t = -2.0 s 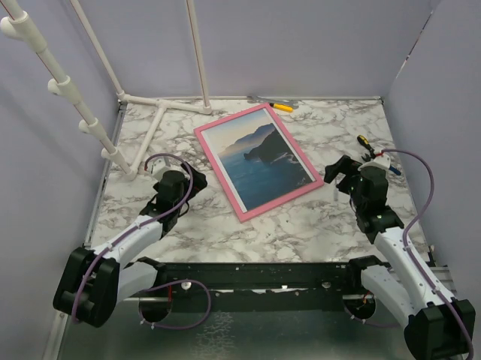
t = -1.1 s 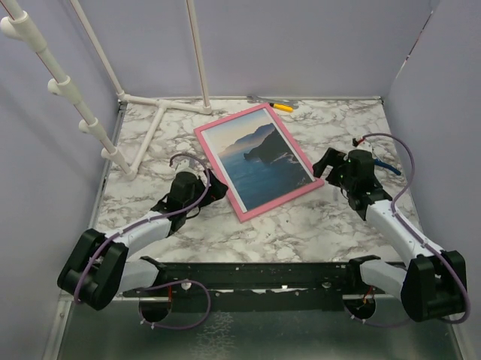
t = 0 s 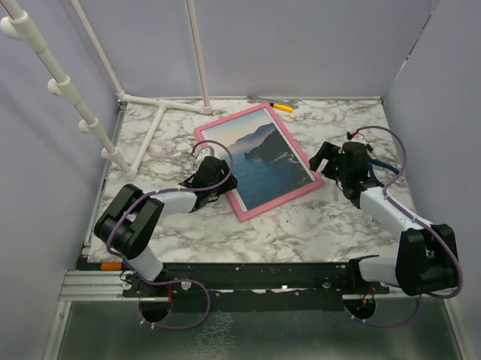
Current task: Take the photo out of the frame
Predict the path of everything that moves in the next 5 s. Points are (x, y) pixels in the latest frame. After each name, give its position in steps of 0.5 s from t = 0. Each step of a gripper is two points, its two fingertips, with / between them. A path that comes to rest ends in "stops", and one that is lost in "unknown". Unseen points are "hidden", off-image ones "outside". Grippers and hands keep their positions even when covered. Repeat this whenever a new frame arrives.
pink picture frame: (256, 157) (256, 160) (256, 163) (261, 164) (261, 164) (261, 164) (261, 167) (260, 169) (261, 167) (261, 165) (260, 163)
robot's left gripper: (223, 186)/(236, 181) (222, 183)/(227, 182) (221, 187)/(225, 185) (227, 181)/(227, 181) (219, 187)/(233, 182) (224, 188)/(231, 186) (224, 187)/(225, 187) (224, 188)/(225, 188) (225, 190)/(225, 189) (224, 188)/(225, 188) (217, 181)/(228, 173)
robot's right gripper: (312, 160)/(332, 168) (301, 166)/(318, 169) (263, 192)/(277, 186) (249, 219)/(264, 198) (245, 221)/(260, 197) (257, 209)/(276, 189) (235, 204)/(254, 190) (228, 218)/(246, 206) (222, 221)/(237, 210) (235, 212)/(235, 211) (240, 214)/(242, 213)

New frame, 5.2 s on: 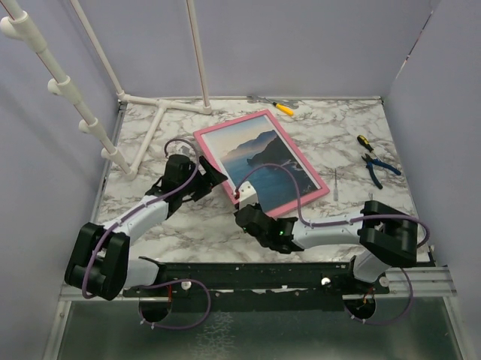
pink picture frame: (259, 162) (257, 160) (256, 159) (254, 157) (254, 156) (253, 154) (253, 152) (253, 150) (245, 141) (251, 137) (259, 145)
robot's left gripper: (213, 188)/(227, 177) (223, 186)/(234, 175) (228, 181)/(231, 177) (228, 174)/(230, 170) (227, 173)/(230, 169) (227, 172)/(230, 168) (222, 170)/(233, 158) (193, 158)/(211, 146) (169, 155)/(190, 142) (169, 156)/(190, 143) (185, 162)/(204, 151)
robot's right gripper: (240, 211)/(242, 210) (239, 207)/(241, 206) (229, 205)/(242, 197) (221, 213)/(241, 196) (231, 205)/(246, 193) (238, 203)/(244, 196) (241, 200)/(246, 196) (246, 190)/(251, 186) (240, 165)/(247, 162) (260, 143)/(266, 143) (288, 162)/(293, 164)

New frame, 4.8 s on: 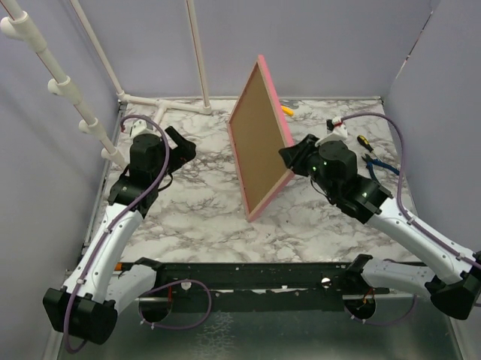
pink picture frame: (260, 141) (258, 152) (257, 158) (249, 165) (242, 166) (240, 163) (238, 160) (237, 157) (238, 157) (242, 165) (246, 173)
robot's left gripper: (173, 157)/(193, 144) (194, 173)/(212, 164) (202, 183)/(217, 177) (196, 201)/(210, 195) (199, 200)/(205, 197) (195, 200)/(205, 194) (200, 192)/(203, 190) (201, 186)/(202, 186) stops
robot's right gripper: (281, 150)/(287, 152) (289, 181)/(293, 183) (292, 193)/(295, 195) (287, 195)/(291, 196) (284, 193)/(288, 194) (283, 185)/(286, 186) (280, 184)/(284, 185) (266, 176)/(281, 176) (271, 178)/(284, 177) (279, 199)/(291, 199) (282, 207)/(295, 208)

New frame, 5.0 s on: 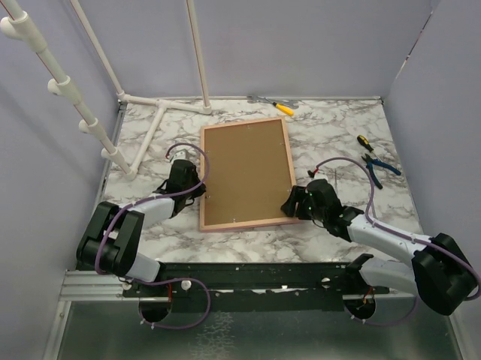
pink picture frame: (247, 173) (249, 175) (251, 175) (257, 172) (264, 171) (276, 166) (285, 165) (290, 166) (297, 167) stops
robot's left gripper: (204, 186)/(204, 186) (206, 186)/(206, 186) (207, 186)/(207, 186) (212, 184)/(212, 184) (220, 182)/(220, 182) (234, 175)/(234, 175) (243, 172)/(243, 172) (247, 172)/(247, 172) (255, 173)/(255, 173) (251, 175)/(251, 175) (247, 176)/(256, 174)
robot's right gripper: (282, 207)/(296, 208) (286, 203)/(303, 205) (308, 178)/(334, 184) (336, 169)/(362, 176) (336, 168)/(361, 172) (333, 164)/(359, 166) stops

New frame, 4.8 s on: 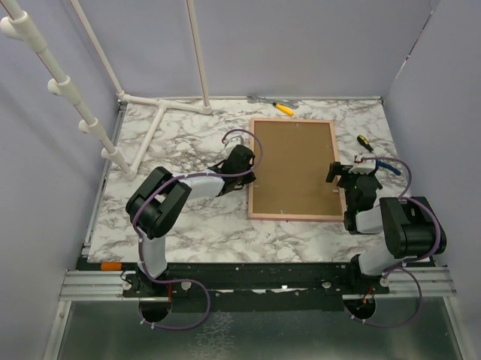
pink picture frame: (295, 169) (295, 169) (294, 169) (293, 169) (291, 170) (290, 171) (288, 171) (285, 170) (282, 171) stops
robot's left gripper: (250, 175)/(252, 174) (250, 172)/(261, 169) (254, 169)/(260, 168) (251, 171)/(255, 170) (248, 175)/(251, 174) (246, 177)/(249, 176) (245, 176)/(249, 176) (239, 173)/(242, 173) (238, 175)/(241, 174) (234, 174)/(240, 173) (231, 171)/(239, 169)
robot's right gripper: (332, 163)/(357, 165) (332, 163)/(357, 165) (332, 163)/(357, 165) (332, 163)/(357, 165) (332, 163)/(357, 165) (339, 143)/(364, 148) (342, 159)/(361, 170) (344, 176)/(359, 186) (344, 187)/(354, 194) (347, 187)/(348, 188) (344, 187)/(351, 191)

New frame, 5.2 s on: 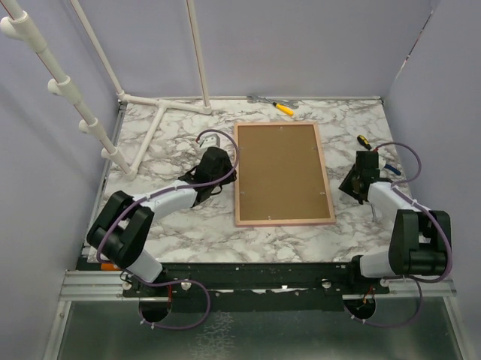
small clear-handled screwdriver: hidden hidden (349, 175) (323, 180) (295, 189) (274, 195) (272, 196) (271, 185) (268, 170) (267, 163) (267, 163)
robot's left gripper: (227, 173)/(235, 171) (225, 174)/(232, 172) (220, 178)/(227, 177) (244, 175)/(252, 175) (258, 179)/(267, 179) (263, 180)/(268, 180) (267, 180)/(267, 180) (268, 174)/(268, 174) (261, 156)/(261, 156) (257, 151)/(257, 151) (258, 152)/(258, 152)
robot's right gripper: (344, 188)/(351, 192) (345, 189)/(350, 192) (347, 179)/(349, 181) (307, 181)/(308, 181) (276, 195)/(277, 194) (273, 195)/(273, 194) (271, 198)/(272, 197) (272, 196)/(283, 188) (281, 170)/(283, 170) (274, 164)/(274, 166) (273, 164)/(273, 165)

